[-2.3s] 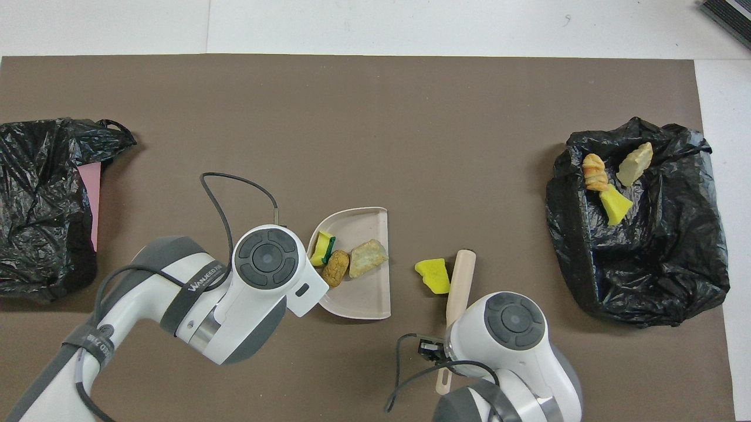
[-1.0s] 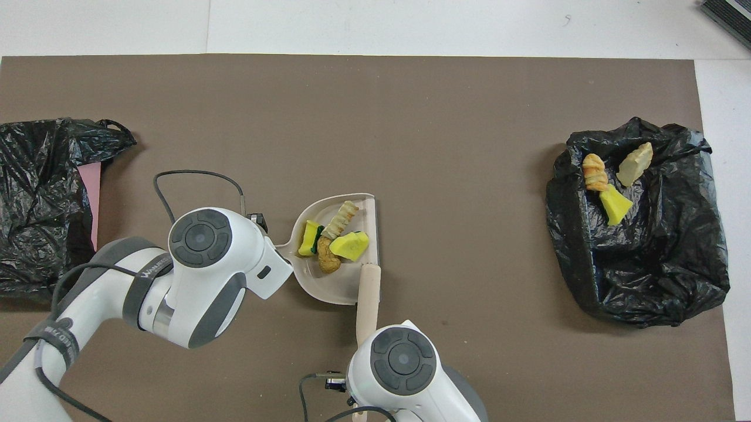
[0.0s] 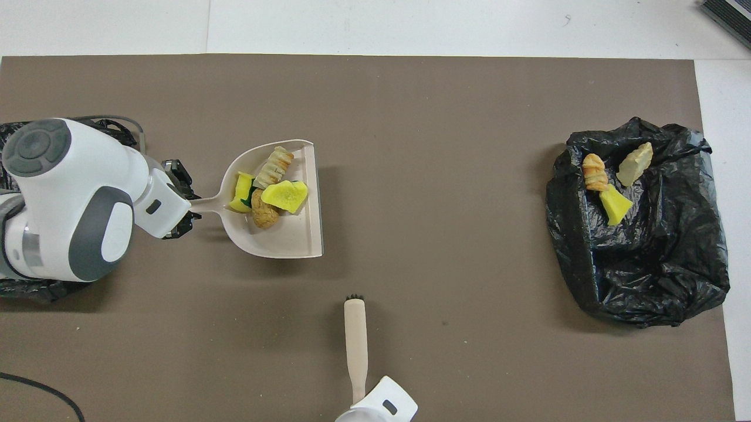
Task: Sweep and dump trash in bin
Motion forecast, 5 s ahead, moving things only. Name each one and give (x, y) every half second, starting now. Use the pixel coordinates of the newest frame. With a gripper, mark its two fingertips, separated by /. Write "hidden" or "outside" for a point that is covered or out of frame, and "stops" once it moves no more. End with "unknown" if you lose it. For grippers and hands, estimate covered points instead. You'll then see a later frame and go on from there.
beige dustpan: (266, 200) (198, 181) (102, 186) (16, 194) (3, 191) (0, 203) (0, 200) hidden hidden (0, 172) (41, 170)
yellow sponge scrap: (285, 195) (218, 175) (121, 180) (28, 191) (8, 190) (3, 208) hidden hidden hidden hidden hidden
yellow and green sponge piece: (243, 192) (174, 174) (77, 180) hidden hidden hidden (40, 203) (42, 201) (43, 199) (43, 199) hidden
pale bread chunk: (273, 168) (207, 146) (111, 151) (19, 157) (4, 157) (4, 174) (18, 179) (21, 183) (20, 185) (20, 185) hidden
brown nugget: (264, 209) (198, 194) (103, 200) (10, 210) hidden hidden (2, 213) (5, 222) stops
robot's left gripper: (196, 215)/(196, 200) (124, 200)/(123, 184) (21, 209)/(21, 193) outside outside outside outside outside outside outside outside
robot's right gripper: outside outside outside outside (377, 395)/(337, 391) (461, 313)/(407, 300) (591, 242)/(528, 233) (644, 208)/(576, 197) (649, 205)/(581, 193) (655, 209)/(586, 197) (657, 213)/(587, 204)

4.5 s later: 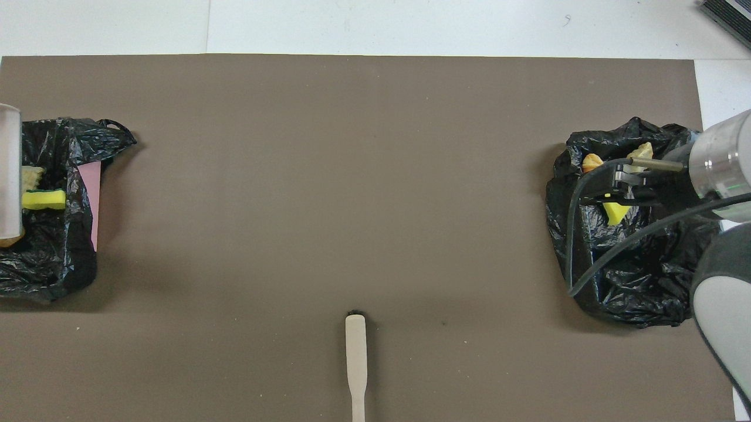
beige dustpan: (0, 172) (42, 170) (130, 159) (201, 156) (262, 165) (317, 175) (348, 191) (354, 198) stops
robot's left gripper: outside outside (38, 200)/(27, 183) (162, 227)/(146, 217) (244, 234)/(227, 229) (317, 238)/(301, 236) (350, 245)/(336, 244) (357, 247)/(323, 244) (306, 207)/(260, 209) (217, 190)/(167, 188) (150, 181)/(98, 177)
robot's right gripper: (655, 209)/(586, 197) (657, 213)/(587, 204) (664, 212)/(594, 202) (668, 211)/(598, 202) (688, 210)/(619, 198) stops

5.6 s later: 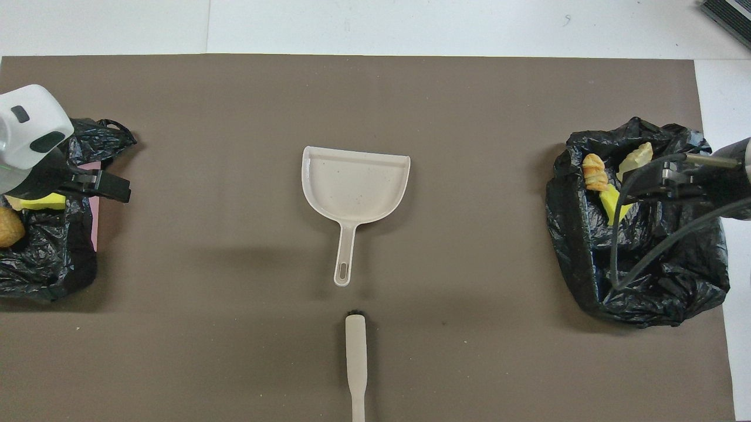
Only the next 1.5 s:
robot's left gripper: (123, 195)/(66, 189) (95, 209)/(32, 204) (94, 211)/(30, 205) (87, 212)/(22, 206)

